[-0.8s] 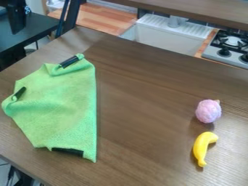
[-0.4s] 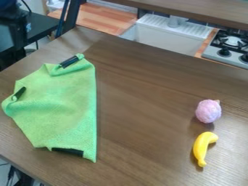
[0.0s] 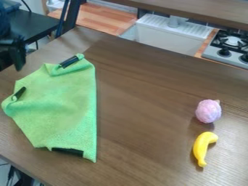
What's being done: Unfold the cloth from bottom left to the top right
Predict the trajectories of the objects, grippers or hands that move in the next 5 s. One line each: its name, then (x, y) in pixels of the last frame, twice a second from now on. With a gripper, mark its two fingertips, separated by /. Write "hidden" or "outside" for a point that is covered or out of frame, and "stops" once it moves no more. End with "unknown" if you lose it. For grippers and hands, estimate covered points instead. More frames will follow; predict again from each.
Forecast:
green cloth: (57, 106) (57, 106) (57, 106) (57, 106) (58, 106) (56, 106) (59, 105) (60, 106) (65, 101) (74, 96) (79, 96)
black robot gripper: (0, 70)/(19, 70) (0, 77)/(18, 77) (0, 86)/(23, 87) (4, 95)/(31, 96) (16, 99)/(32, 101) (22, 78)/(32, 80) (40, 61)/(50, 62) (48, 62)/(57, 63) (84, 62)/(91, 63) (119, 65)/(127, 64) (134, 68)/(141, 66)

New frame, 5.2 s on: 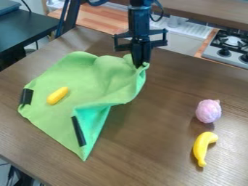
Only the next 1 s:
green cloth: (81, 96) (100, 100) (105, 103)
yellow toy corn: (58, 96) (64, 96) (65, 96)
black robot gripper: (138, 68)/(146, 67) (152, 65)/(160, 63) (153, 70)/(167, 68)

